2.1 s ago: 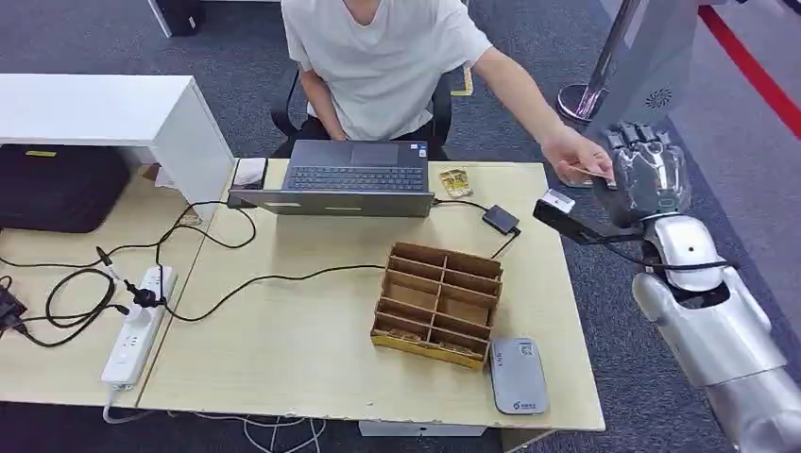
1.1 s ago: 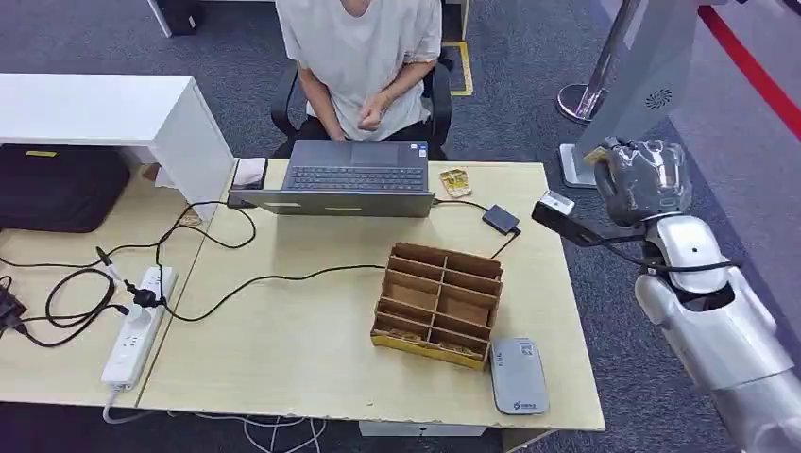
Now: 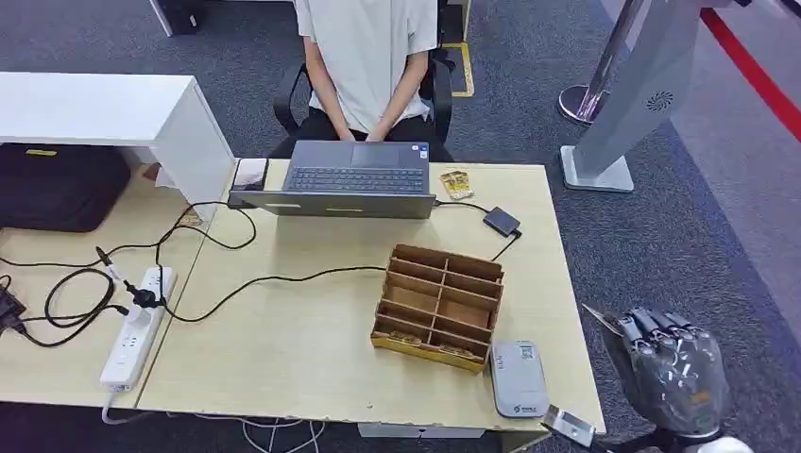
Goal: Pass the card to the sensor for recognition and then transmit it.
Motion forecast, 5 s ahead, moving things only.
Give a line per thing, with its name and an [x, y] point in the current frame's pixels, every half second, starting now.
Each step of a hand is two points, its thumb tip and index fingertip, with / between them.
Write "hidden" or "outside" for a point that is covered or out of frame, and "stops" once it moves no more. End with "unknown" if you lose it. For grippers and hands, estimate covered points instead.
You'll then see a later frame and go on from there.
beige card: [602, 320] [577, 343] [542, 359] [539, 344] [536, 329] [536, 284] [541, 146] [510, 126] [474, 166] [459, 183] [459, 183]
robot hand: [606, 325]/[622, 324] [574, 348]/[579, 335] [536, 363]/[538, 352] [536, 348]/[538, 336] [536, 333]/[538, 321] [538, 289]/[541, 276] [541, 153]/[544, 138] [514, 146]/[516, 120] [501, 232]/[504, 175] [507, 353]/[523, 284] [485, 428]/[498, 356]
human hand on the right: [368, 140]/[365, 151] [373, 141]/[368, 153] [369, 140]/[365, 153] [377, 133]/[373, 143] [384, 125]/[381, 134] [421, 125]/[417, 140] [538, 141]/[536, 182] [504, 123]/[514, 138] [459, 164]/[472, 177] [442, 181]/[460, 194] [442, 181]/[464, 194]

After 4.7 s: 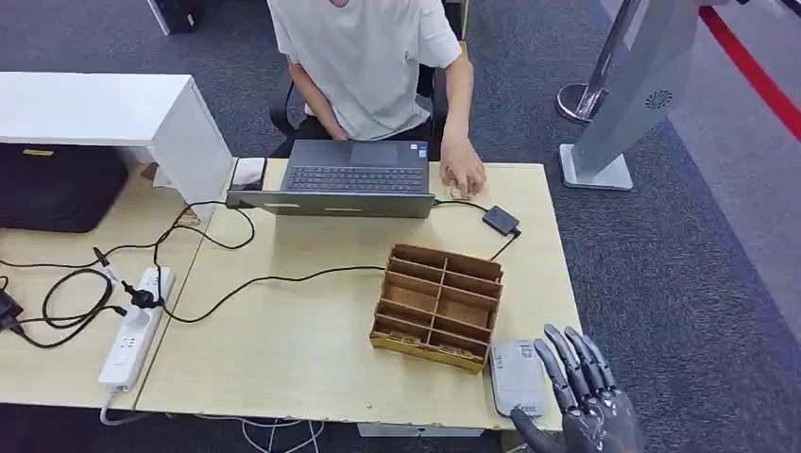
robot hand: [514, 410]/[538, 342] [466, 439]/[472, 365] [455, 414]/[458, 343] [445, 389]/[444, 322] [444, 376]/[444, 310] [450, 372]/[453, 304] [456, 368]/[462, 299] [458, 371]/[466, 302] [458, 374]/[467, 305] [457, 378]/[464, 308] [456, 368]/[459, 320]
human hand on the right: [443, 181]/[463, 195] [442, 180]/[464, 193] [418, 164]/[429, 177] [395, 148]/[394, 160] [386, 141]/[381, 154] stops

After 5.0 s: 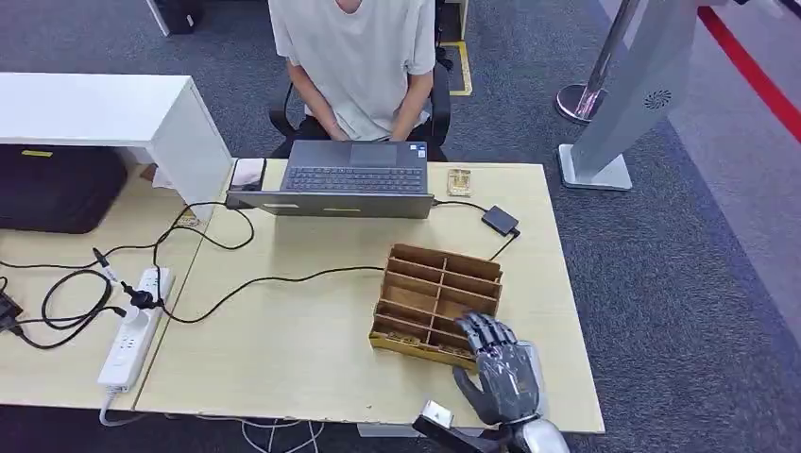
yellow patterned card: [456, 349] [453, 350] [454, 350] [468, 309] [499, 219] [511, 161] [478, 171] hidden hidden hidden [463, 186]
robot hand: [456, 368]/[459, 320] [460, 356]/[461, 339] [462, 354]/[464, 343] [483, 305]/[486, 293] [519, 217]/[521, 203] [524, 168]/[529, 148] [553, 178]/[571, 124] [674, 228]/[695, 154] outside outside outside
human hand on the right: [389, 141]/[383, 154] [389, 141]/[383, 154] [376, 136]/[371, 147] [411, 122]/[401, 143] [480, 149]/[465, 181] [499, 164]/[504, 175] [462, 175]/[488, 176] [450, 186]/[472, 194] [436, 179]/[449, 189] [410, 163]/[416, 174] [385, 147]/[383, 159]

